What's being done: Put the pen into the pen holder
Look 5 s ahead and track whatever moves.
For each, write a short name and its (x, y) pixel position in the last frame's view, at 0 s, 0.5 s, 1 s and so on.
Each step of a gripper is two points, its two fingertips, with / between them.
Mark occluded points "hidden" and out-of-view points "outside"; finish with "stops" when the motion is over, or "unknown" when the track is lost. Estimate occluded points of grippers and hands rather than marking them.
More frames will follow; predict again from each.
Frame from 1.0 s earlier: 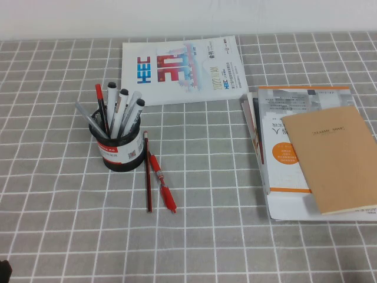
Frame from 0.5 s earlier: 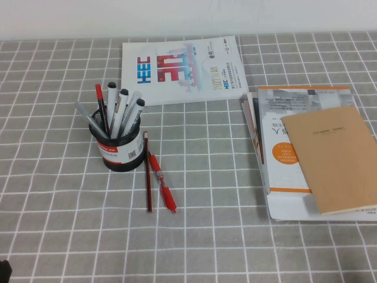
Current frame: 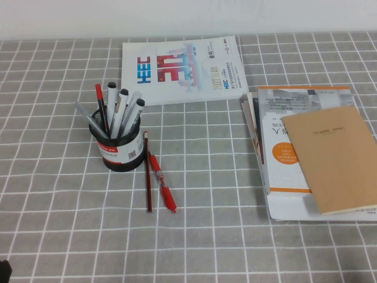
red pen: (163, 182) (163, 182) (163, 182) (163, 182) (163, 182) (163, 182) (163, 182) (163, 186) (163, 189) (180, 167) (157, 109)
black mesh pen holder: (118, 141) (118, 141) (118, 141) (118, 141) (118, 141) (118, 141) (118, 141) (114, 141) (110, 141) stops
dark red pencil: (148, 172) (148, 172) (148, 172) (148, 172) (148, 172) (148, 172) (148, 172) (144, 173) (139, 174) stops
robot's right gripper: outside outside outside outside (362, 206)/(362, 206) (230, 184)/(236, 182) (173, 176)/(190, 167) (154, 180)/(170, 172) (156, 180)/(160, 178) (210, 204)/(214, 203) (140, 58)/(144, 56)

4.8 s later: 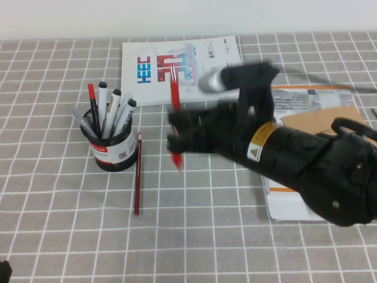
red pen: (176, 116) (129, 100) (96, 91) (106, 113) (108, 117) stops
robot's right gripper: (171, 113)/(175, 112) (103, 59)/(107, 57) (90, 80)/(95, 77) (94, 85)/(102, 82) (191, 113)/(191, 113) (333, 189)/(333, 189) outside outside outside stops

